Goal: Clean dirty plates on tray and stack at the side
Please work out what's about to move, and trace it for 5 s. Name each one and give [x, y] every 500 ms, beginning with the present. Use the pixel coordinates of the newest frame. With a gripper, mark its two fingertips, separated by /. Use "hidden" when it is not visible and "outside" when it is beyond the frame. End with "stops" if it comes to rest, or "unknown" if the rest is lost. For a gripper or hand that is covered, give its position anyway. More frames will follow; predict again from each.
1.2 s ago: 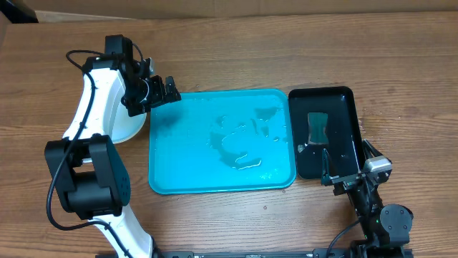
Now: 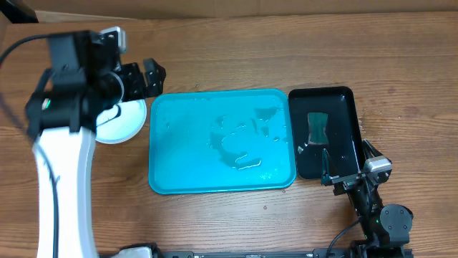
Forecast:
robot's left gripper: [129, 81]/[165, 73] [110, 118]/[154, 114] [105, 130]/[151, 132] [101, 139]/[145, 139] [113, 148]/[150, 142] [118, 156]/[156, 151] stops

